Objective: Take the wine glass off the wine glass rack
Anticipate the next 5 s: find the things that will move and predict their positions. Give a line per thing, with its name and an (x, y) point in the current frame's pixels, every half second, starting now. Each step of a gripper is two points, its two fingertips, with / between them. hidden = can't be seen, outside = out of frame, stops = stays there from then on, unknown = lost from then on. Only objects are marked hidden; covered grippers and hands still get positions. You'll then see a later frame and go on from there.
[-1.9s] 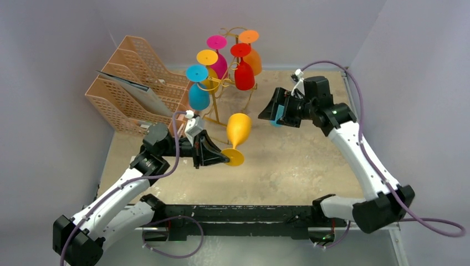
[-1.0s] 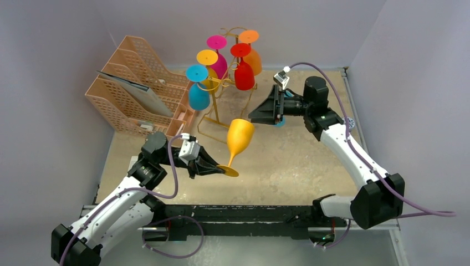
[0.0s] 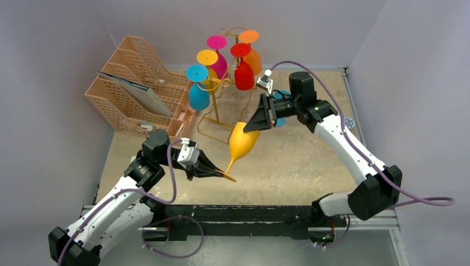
yellow wine glass: (242, 144) (243, 145) (244, 145) (244, 145) (246, 148) (266, 148) (299, 139) (306, 126) (303, 112) stops
robot's left gripper: (224, 172)/(223, 174) (224, 173)/(224, 174) (225, 168)/(224, 173) (226, 166)/(224, 174) (226, 159)/(223, 177) (217, 141)/(223, 163) (208, 133)/(220, 152) (205, 135)/(219, 152) (201, 128)/(217, 143) (197, 121)/(215, 135) (197, 116)/(215, 131)
robot's right gripper: (243, 130)/(244, 131) (243, 131)/(243, 132) (243, 131)/(243, 131) (243, 132)/(243, 132) (244, 134)/(244, 134) (260, 136)/(260, 136) (303, 127)/(303, 128) (303, 111)/(304, 111) (300, 100)/(301, 100) (299, 99)/(300, 100) (297, 102)/(299, 102)

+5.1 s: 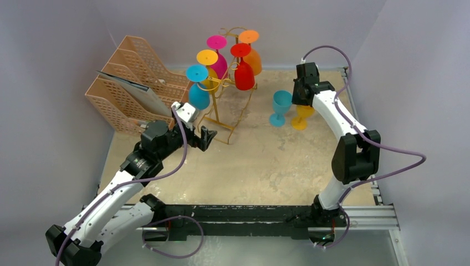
robot's right gripper: (297, 102)/(300, 102) (297, 99)/(299, 100) (287, 86)/(295, 87) (262, 47)/(271, 55) (248, 46)/(253, 53) (249, 46)/(252, 50) (247, 49)/(248, 51) stops

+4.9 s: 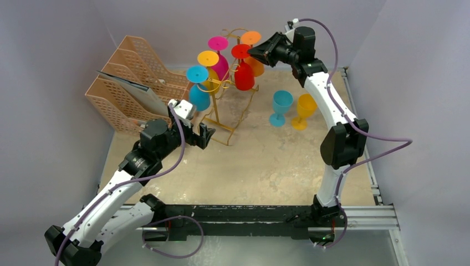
red wine glass: (243, 68) (249, 63) (246, 64) (249, 66) (246, 60) (249, 64) (251, 66) (257, 70) (253, 89) (238, 126) (237, 127)
robot's left gripper: (194, 116)/(214, 129) (193, 117)/(213, 129) (192, 118)/(213, 130) (192, 120)/(213, 132) (190, 125)/(210, 136) (187, 133)/(206, 143) (187, 133)/(207, 143) (185, 133)/(205, 140) (191, 129)/(208, 137) (214, 131)/(223, 139) (226, 132)/(229, 137)
robot's right gripper: (248, 51)/(249, 53) (250, 49)/(250, 49) (250, 53)/(251, 53) (253, 56)/(253, 56) (254, 50)/(254, 51) (256, 54)/(256, 55) (258, 56)/(258, 56) (264, 62)/(264, 62) (259, 88)/(259, 88) (247, 123)/(247, 123) (245, 127)/(245, 127)

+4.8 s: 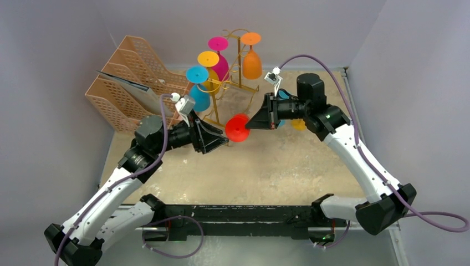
robot's left gripper: (223, 131)/(228, 138) (229, 134)/(229, 135) (232, 137)/(232, 137) (234, 136)/(235, 140) (237, 134)/(239, 137) (241, 139)/(242, 141) (241, 140)/(242, 141) (240, 139)/(241, 139) (240, 140)/(241, 141) (236, 155)/(236, 156) (230, 167)/(230, 168)
robot's right gripper: (245, 125)/(246, 125) (244, 129)/(244, 129) (242, 132)/(242, 131) (241, 132)/(241, 132) (244, 131)/(244, 131) (243, 129)/(243, 128) (243, 129)/(243, 129) (243, 129)/(243, 129) (243, 130)/(253, 122) (262, 110)/(280, 115) (263, 111)/(279, 118)

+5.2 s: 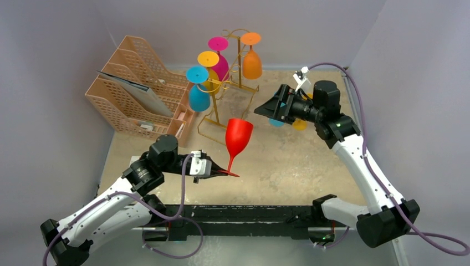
red wine glass: (237, 140) (239, 146) (242, 148) (245, 150) (245, 150) (247, 150) (247, 150) (248, 148) (255, 138) (260, 136) (295, 139)
robot's left gripper: (228, 172)/(228, 174) (225, 178)/(225, 179) (227, 178)/(227, 179) (227, 180)/(227, 181) (228, 180)/(227, 181) (229, 180)/(228, 181) (229, 177)/(228, 180) (231, 165)/(227, 184) (220, 143)/(224, 169) (210, 131)/(224, 152) (196, 127)/(217, 141)
robot's right gripper: (256, 110)/(267, 114) (246, 119)/(249, 120) (247, 132)/(247, 132) (248, 136)/(248, 136) (250, 138)/(249, 137) (251, 139)/(251, 139) (251, 139)/(251, 139) (250, 137)/(250, 137) (252, 129)/(252, 129) (255, 128)/(255, 128) (290, 130)/(290, 130)

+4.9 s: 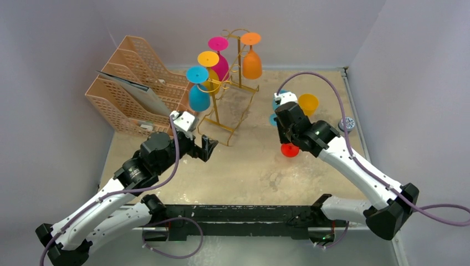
red wine glass: (292, 140) (314, 137) (319, 129) (320, 122) stops
robot's right gripper: (285, 132)/(285, 132) (310, 125)/(310, 126) (316, 118)/(316, 118) (317, 113)/(317, 113) (319, 114)/(319, 114) (318, 114)/(319, 114) (316, 115)/(319, 116) (316, 112)/(321, 114) (316, 108)/(324, 111) (300, 94)/(320, 104) (273, 81)/(286, 92)

